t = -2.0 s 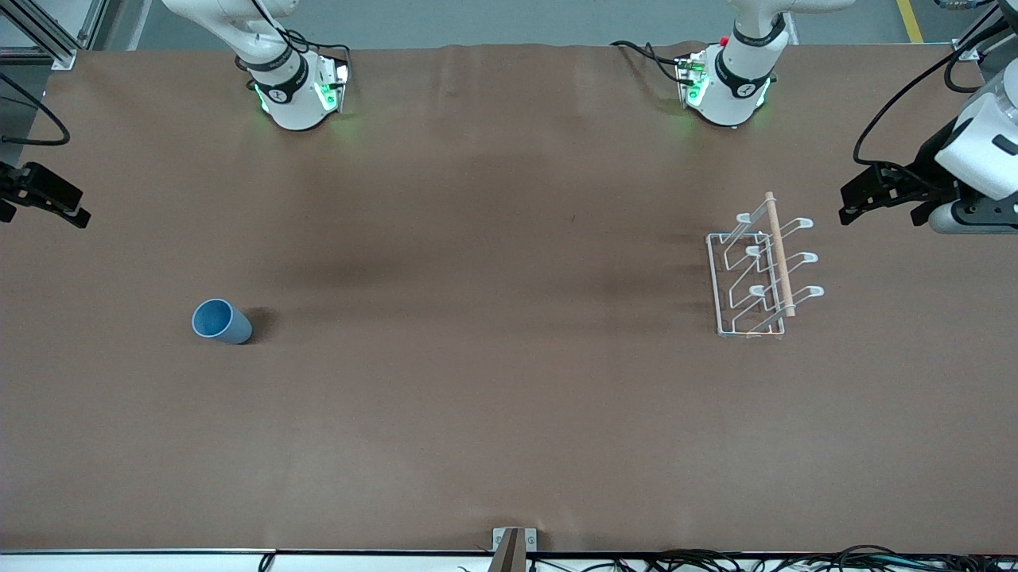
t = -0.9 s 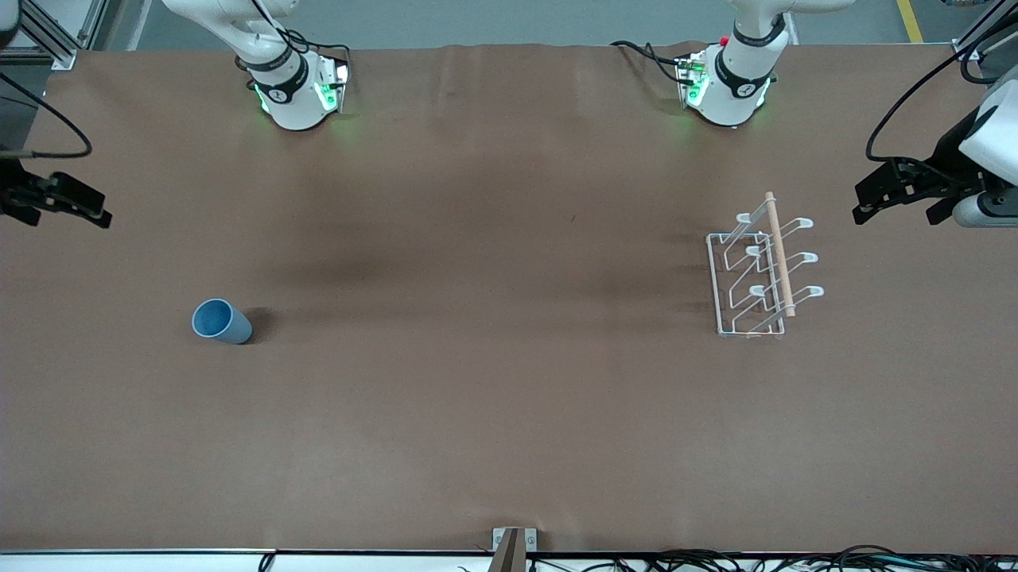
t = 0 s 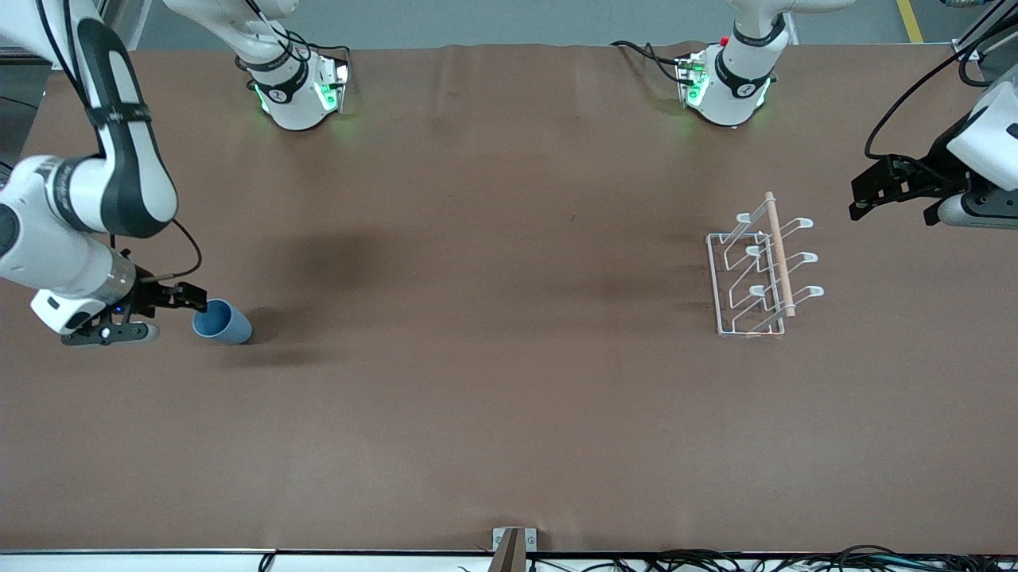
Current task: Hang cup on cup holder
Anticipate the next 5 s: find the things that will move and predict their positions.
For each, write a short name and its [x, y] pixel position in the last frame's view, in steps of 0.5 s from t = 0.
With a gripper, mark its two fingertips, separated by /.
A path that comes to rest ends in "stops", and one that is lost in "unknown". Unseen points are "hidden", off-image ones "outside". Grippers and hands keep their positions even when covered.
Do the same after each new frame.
blue cup: [223, 321] [223, 321] [223, 321] [220, 319] [280, 290] [409, 239] [488, 183] [518, 153] [525, 156] [525, 159] [516, 168]
robot's left gripper: [855, 215]/[923, 220] [852, 216]/[920, 221] [849, 215]/[917, 220] [844, 219]/[911, 224] [843, 219]/[911, 224] [843, 219]/[910, 224] [839, 211]/[907, 229] [724, 169]/[776, 212] [613, 93]/[645, 147] [555, 105]/[580, 160] [536, 109]/[560, 165]
robot's right gripper: [152, 312]/[200, 308] [175, 326]/[218, 320] [196, 325]/[217, 322] [199, 323]/[201, 323] [245, 295]/[247, 295] [398, 239]/[400, 239] [477, 180]/[479, 180] [506, 146]/[507, 146] [513, 153]/[515, 153] [513, 154]/[515, 154] [506, 163]/[508, 164]

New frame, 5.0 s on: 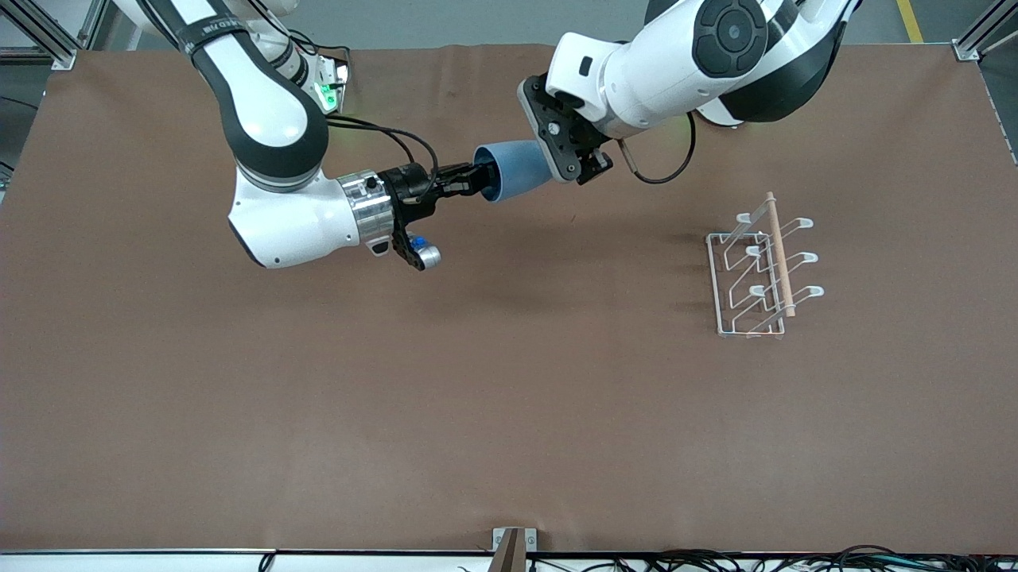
blue cup: [515, 168] [518, 167] [530, 158] [531, 159] [575, 169] [645, 173] [723, 226] [775, 267] [771, 283] [747, 293] [743, 300]
robot's left gripper: [535, 110]/[560, 165] [530, 124]/[556, 179] [510, 134]/[534, 189] [508, 139]/[525, 185] [546, 150]/[562, 193] [635, 166]/[646, 204] [722, 222]/[729, 260] [793, 262]/[800, 300] [777, 267]/[781, 305] [767, 265]/[771, 310] [764, 262]/[784, 297]
robot's right gripper: [506, 164]/[507, 164] [503, 172]/[504, 172] [521, 151]/[523, 151] [520, 153]/[522, 153] [497, 163]/[513, 164] [324, 238]/[370, 247] [126, 276]/[181, 287] [28, 215]/[93, 225] stops

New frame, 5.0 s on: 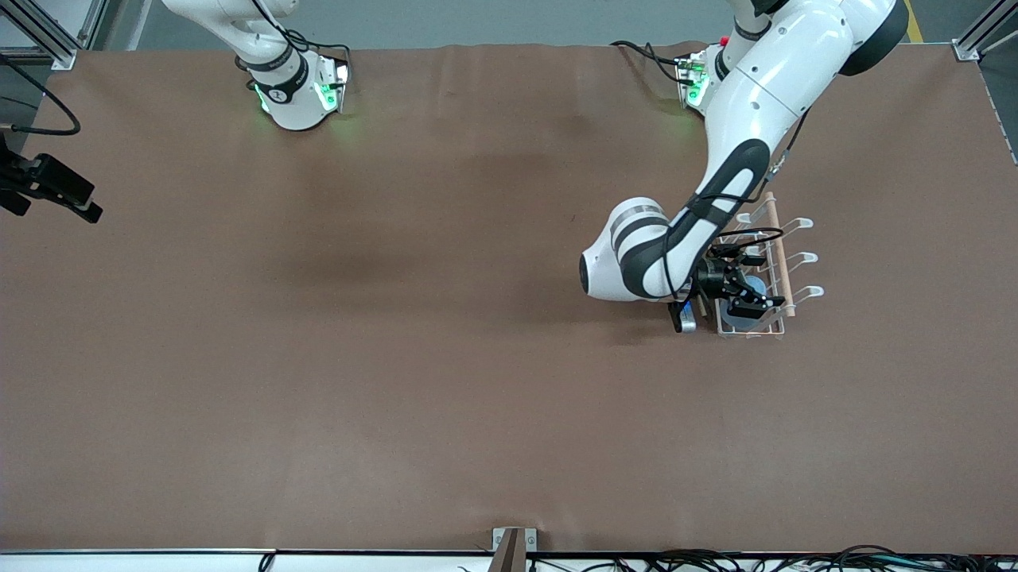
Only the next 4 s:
robot's left gripper: [766, 262]/[783, 300] [766, 261]/[807, 283] [763, 245]/[818, 263] [762, 247]/[827, 261] [835, 237]/[909, 237] [866, 178]/[940, 176] [855, 190]/[926, 186] stops

